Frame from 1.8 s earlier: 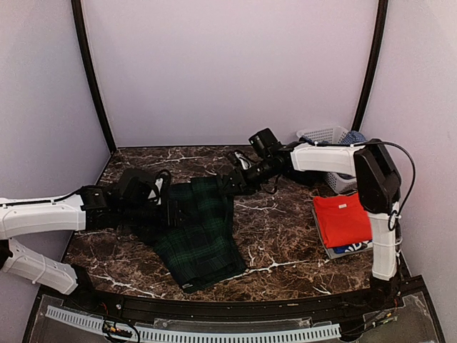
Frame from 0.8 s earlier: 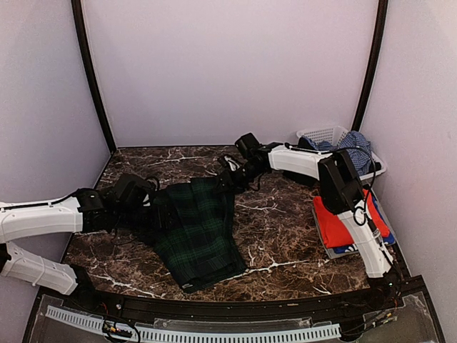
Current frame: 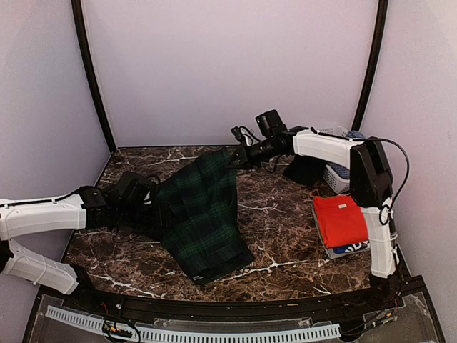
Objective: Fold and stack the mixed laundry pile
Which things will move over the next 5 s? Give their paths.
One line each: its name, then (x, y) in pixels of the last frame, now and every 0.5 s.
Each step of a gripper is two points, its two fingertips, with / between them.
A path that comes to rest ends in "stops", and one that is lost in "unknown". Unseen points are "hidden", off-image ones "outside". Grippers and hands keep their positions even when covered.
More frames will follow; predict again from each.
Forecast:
dark green plaid garment: (201, 218) (204, 220) (209, 216) (208, 216) (208, 216) (208, 217) (208, 217) (206, 218) (207, 223) (210, 230) (213, 237)
robot's left gripper: (160, 224)/(176, 219) (165, 228)/(181, 222) (176, 214)/(192, 211) (191, 222)/(202, 225) (200, 248)/(213, 256) (213, 250)/(224, 275) (222, 246)/(228, 263) (221, 250)/(221, 251) (223, 268)/(223, 269) (224, 267)/(224, 269) (222, 225)/(222, 226)
robot's right gripper: (226, 167)/(226, 167) (238, 190)/(239, 190) (248, 188)/(256, 190) (232, 171)/(238, 171) (227, 238)/(227, 238) (230, 242)/(230, 242) (229, 242)/(230, 242) (229, 241)/(230, 241) (228, 175)/(234, 174) (225, 199)/(231, 198) (219, 214)/(221, 213)

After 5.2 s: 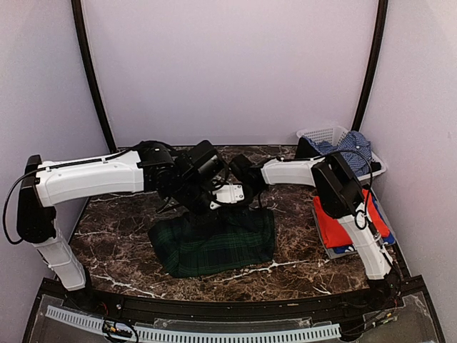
dark green plaid garment: (214, 240) (213, 240) (213, 241) (213, 242) (213, 242) (212, 241) (210, 232) (210, 225) stops
robot's left gripper: (220, 217)/(220, 219) (216, 212)/(217, 214) (208, 198)/(211, 206) (172, 179)/(184, 188) (176, 220)/(190, 221) (185, 221)/(192, 221) (183, 216)/(184, 215) (186, 212)/(189, 212) (159, 172)/(182, 168) (192, 214)/(208, 208) (194, 225)/(208, 215)
robot's right gripper: (213, 223)/(215, 222) (211, 226)/(213, 225) (215, 214)/(218, 213) (247, 166)/(253, 167) (245, 205)/(252, 207) (240, 217)/(244, 218) (237, 209)/(238, 209) (236, 208)/(241, 207) (239, 172)/(252, 170) (214, 214)/(222, 219) (235, 224)/(240, 231)

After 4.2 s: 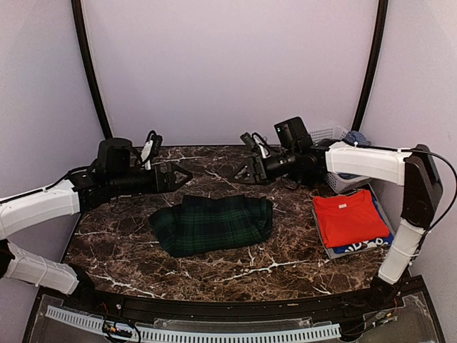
dark green plaid garment: (211, 224) (212, 225) (212, 226) (213, 226) (214, 226) (215, 227) (217, 227) (219, 228) (218, 232) (222, 238) (246, 237)
robot's left gripper: (173, 180)/(192, 176) (196, 223)/(211, 214) (189, 214)/(205, 209) (226, 209)/(242, 226) (245, 234)/(251, 250) (251, 243)/(252, 247) (251, 239)/(252, 241) (251, 239)/(253, 241) (253, 243)/(254, 245) (254, 249)/(255, 252) (251, 244)/(256, 258)
robot's right gripper: (229, 181)/(238, 182) (223, 223)/(231, 229) (240, 217)/(246, 223) (263, 214)/(271, 220) (273, 220)/(282, 228) (271, 224)/(281, 233) (262, 225)/(274, 237) (254, 226)/(265, 240) (246, 225)/(255, 237) (247, 235)/(249, 238) (270, 228)/(272, 228)

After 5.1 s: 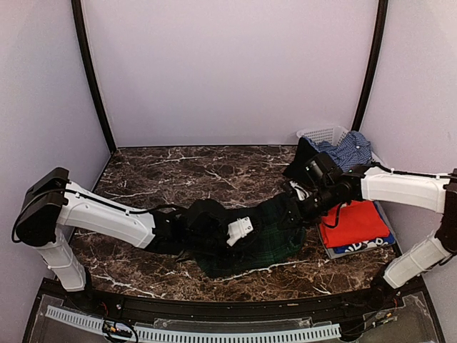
dark green plaid garment: (249, 237) (277, 233) (302, 222) (314, 213) (326, 204) (328, 205) (329, 205) (332, 208) (337, 211) (341, 214) (344, 214)
robot's left gripper: (249, 245)/(254, 259) (247, 250)/(252, 265) (246, 249)/(253, 271) (248, 252)/(254, 274) (249, 254)/(254, 276) (248, 255)/(254, 277) (249, 256)/(254, 278) (249, 256)/(253, 278) (248, 257)/(253, 278) (248, 257)/(252, 277) (247, 254)/(252, 274)
robot's right gripper: (279, 227)/(281, 227) (312, 220)/(315, 220) (334, 204)/(337, 204) (352, 199)/(355, 198) (344, 184)/(347, 184) (355, 188)/(358, 187) (348, 189)/(351, 188) (356, 174)/(359, 173) (369, 178)/(372, 177) (376, 208)/(383, 203) (385, 203)/(408, 184)

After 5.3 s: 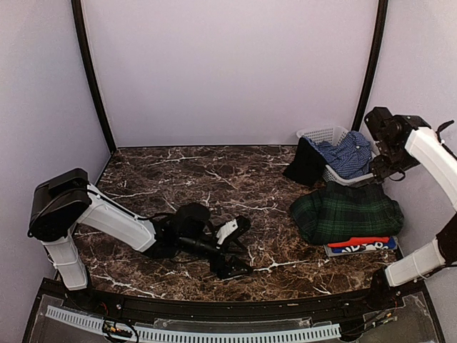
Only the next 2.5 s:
robot's left gripper: (246, 251)/(251, 271) (249, 241)/(255, 259) (249, 238)/(256, 256) (248, 235)/(256, 252) (242, 226)/(253, 244) (197, 168)/(215, 171)
robot's right gripper: (382, 177)/(409, 163) (339, 178)/(366, 186) (356, 193)/(379, 210) (360, 201)/(380, 219) (357, 182)/(376, 197) (340, 133)/(359, 142)

